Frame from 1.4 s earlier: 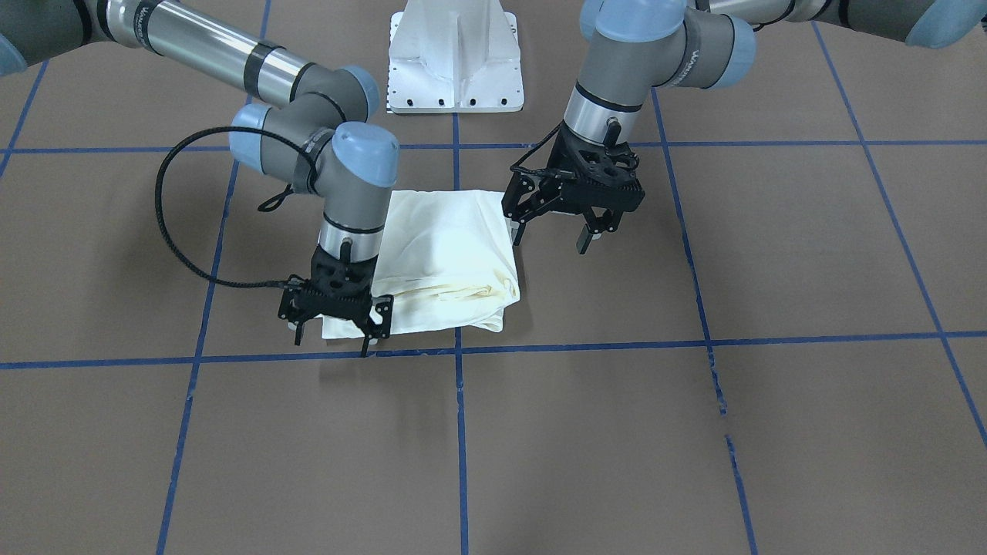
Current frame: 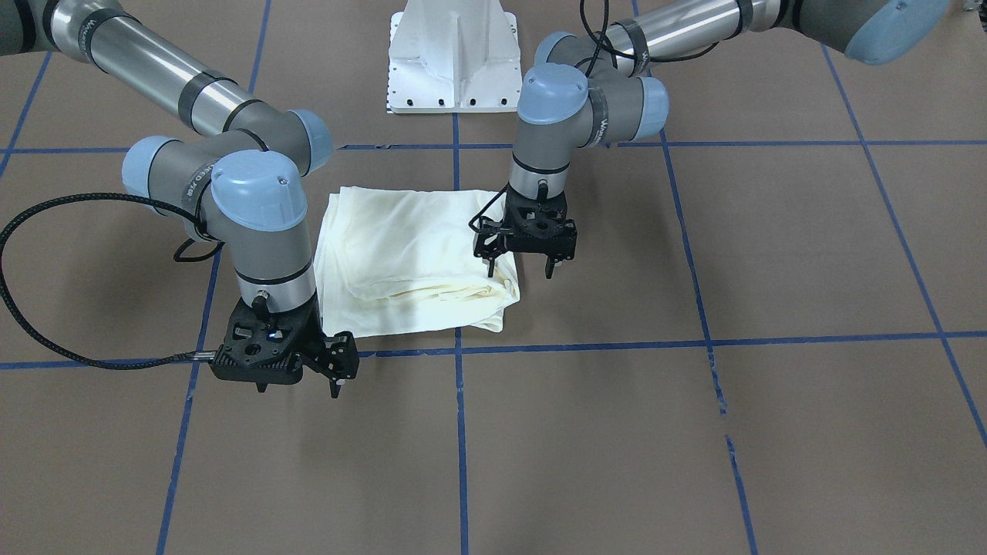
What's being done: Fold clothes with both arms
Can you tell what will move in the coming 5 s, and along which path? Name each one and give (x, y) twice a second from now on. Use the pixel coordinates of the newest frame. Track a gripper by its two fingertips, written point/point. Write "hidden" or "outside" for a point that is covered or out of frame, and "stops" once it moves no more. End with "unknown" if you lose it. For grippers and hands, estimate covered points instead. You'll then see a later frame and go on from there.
robot's left gripper: (545, 276)/(492, 273) (536, 276)/(483, 274) (536, 299)/(483, 299) (547, 341)/(492, 343) (558, 262)/(502, 252) (524, 211)/(475, 195) (508, 226)/(465, 204) (517, 230)/(477, 210) (508, 224)/(473, 205) (499, 212)/(469, 196) (501, 208)/(497, 205)
robot's right gripper: (333, 392)/(267, 386) (334, 389)/(267, 385) (334, 388)/(268, 383) (344, 370)/(278, 367) (347, 362)/(282, 361) (346, 362)/(281, 360) (345, 360)/(280, 359) (344, 360)/(279, 359) (342, 360)/(277, 358) stops

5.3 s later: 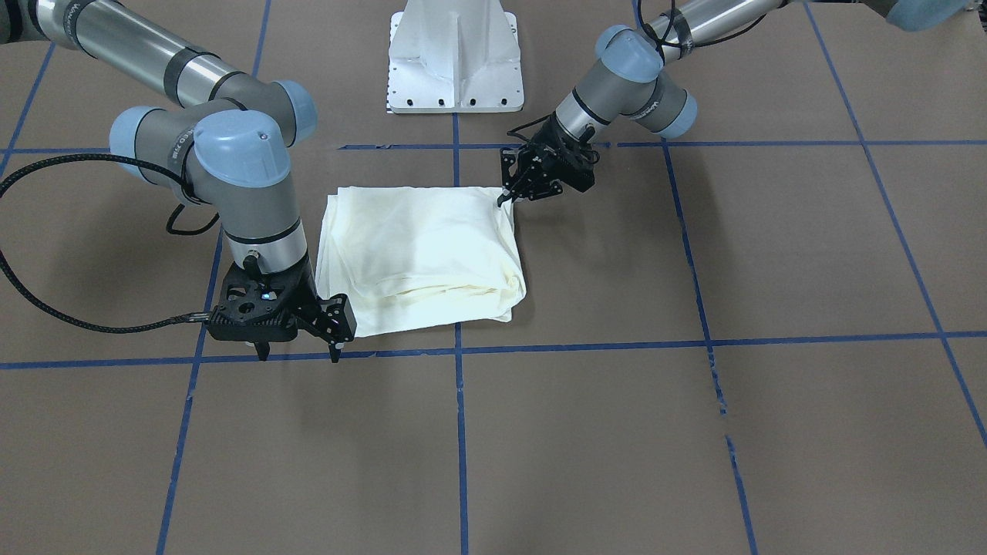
robot's left gripper: (501, 206)/(499, 205) (519, 190)/(494, 174) (498, 184)/(458, 160) (499, 199)/(459, 179) (507, 209)/(466, 191) (506, 202)/(464, 183) (533, 178)/(482, 162) (603, 177)/(545, 162) (724, 194)/(659, 178) (927, 185)/(854, 167) outside/(983, 158)
robot's right gripper: (333, 357)/(269, 355) (334, 357)/(269, 355) (335, 357)/(270, 355) (335, 357)/(270, 355) (335, 357)/(270, 356) (337, 353)/(273, 353) (318, 340)/(253, 341) (191, 310)/(117, 317) outside outside outside

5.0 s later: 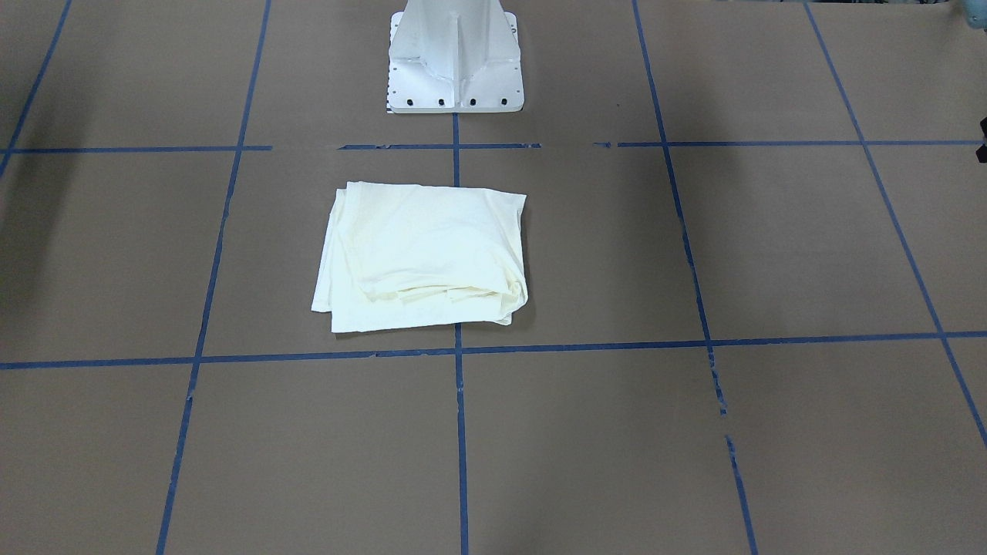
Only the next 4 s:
robot's left gripper: outside/(979, 159) outside outside outside outside outside outside stops

